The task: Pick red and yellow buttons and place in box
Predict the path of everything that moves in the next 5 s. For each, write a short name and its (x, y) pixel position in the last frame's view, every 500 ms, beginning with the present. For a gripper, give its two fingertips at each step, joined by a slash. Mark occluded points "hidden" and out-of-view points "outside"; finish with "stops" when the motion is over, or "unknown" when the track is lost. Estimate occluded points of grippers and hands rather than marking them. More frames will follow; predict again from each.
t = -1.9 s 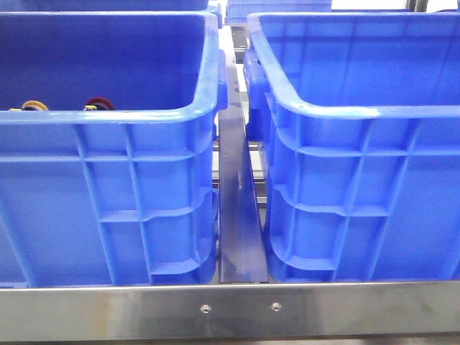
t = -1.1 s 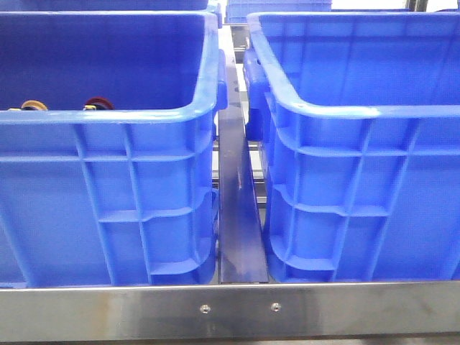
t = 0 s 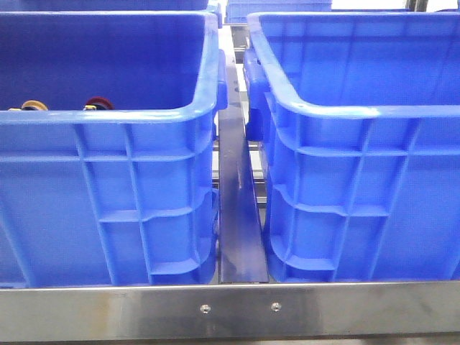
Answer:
yellow push button: (20, 125) (20, 125) (20, 125) (20, 125) (20, 125) (20, 125) (16, 92) (42, 50) (160, 17) (218, 20) (217, 20)
left gripper: outside outside outside outside (0, 132)/(37, 125) (0, 136)/(27, 132) (0, 101)/(18, 97) (25, 58)/(43, 51) (138, 25)/(164, 10) (195, 27)/(221, 9) (195, 27)/(221, 8)

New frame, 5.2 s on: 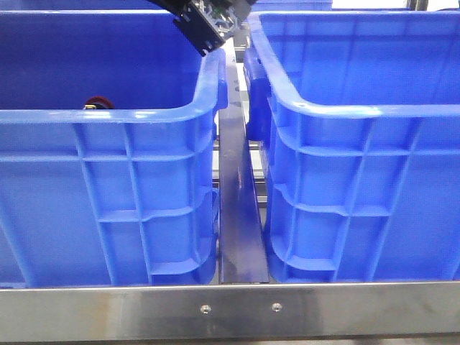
yellow push button: (217, 19) (217, 19) (217, 19) (217, 19) (218, 18) (224, 12) (230, 5) (335, 15) (390, 55) (380, 95) (375, 109)
left gripper: (195, 27)/(221, 8) (195, 27)/(221, 8) (195, 27)/(221, 8) (195, 27)/(221, 8) (195, 27)/(222, 7) (194, 28)/(227, 4) (193, 30)/(233, 1) stops
right gripper: outside outside outside outside (271, 1)/(270, 0) (268, 1)/(263, 0) (265, 0)/(257, 0) outside (409, 29)/(387, 23) (394, 72)/(370, 69) (390, 86)/(365, 85)

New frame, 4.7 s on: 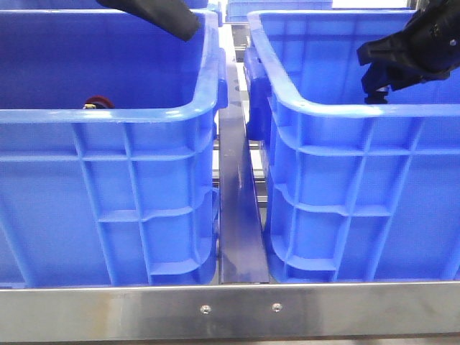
red push button: (91, 120) (91, 120) (91, 120) (91, 120) (91, 120) (91, 120) (91, 120) (92, 120) (97, 86) (168, 17) (217, 21)
left gripper: (193, 33)/(234, 0) (193, 33)/(234, 0) (193, 33)/(234, 0) (132, 38)/(195, 14) (45, 46)/(127, 40) (13, 92)/(96, 85) (44, 125)/(120, 117) (69, 130)/(108, 124) (78, 95)/(105, 91) (154, 29)/(180, 12) (202, 31)/(228, 17)
right gripper: (390, 86)/(365, 84) (390, 86)/(364, 85) (399, 75)/(366, 75) (401, 23)/(367, 23) (401, 7)/(367, 5) (403, 14)/(369, 13) (406, 15)/(372, 14) (407, 14)/(372, 14) (407, 14)/(372, 14) (407, 14)/(372, 14) (363, 15)/(334, 0)

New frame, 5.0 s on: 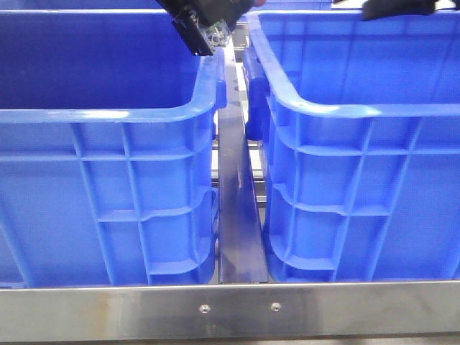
red push button: (217, 21) (217, 21) (217, 21) (217, 21) hidden hidden (436, 45) (450, 89) (443, 102) (440, 110) (439, 111)
left gripper: (202, 31)/(228, 17) (202, 31)/(228, 17) (202, 31)/(228, 17) (202, 31)/(229, 17) (190, 32)/(229, 17) (182, 33)/(229, 17) (184, 32)/(231, 16) (187, 27)/(235, 11) (190, 23)/(238, 8) stops
right gripper: (363, 15)/(334, 0) (291, 0)/(287, 0) (272, 0)/(272, 0) (247, 19)/(249, 0) (268, 8)/(265, 0) (318, 2)/(310, 0) (457, 22)/(438, 14) (459, 64)/(442, 58) (457, 79)/(435, 76) (454, 84)/(430, 81) (458, 80)/(428, 77)

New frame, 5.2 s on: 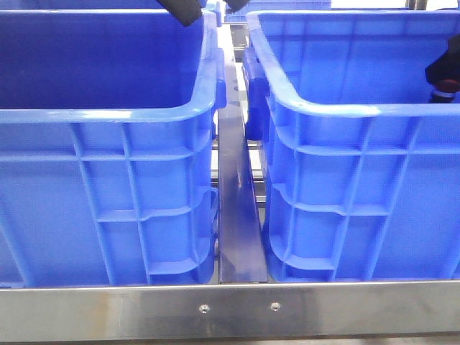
left gripper: (193, 21)/(240, 6) (193, 19)/(241, 4) (144, 14)/(170, 11) (132, 19)/(144, 16) outside outside outside outside outside outside outside
right gripper: (459, 78)/(427, 75) (459, 40)/(434, 37) outside outside outside outside outside outside outside outside outside

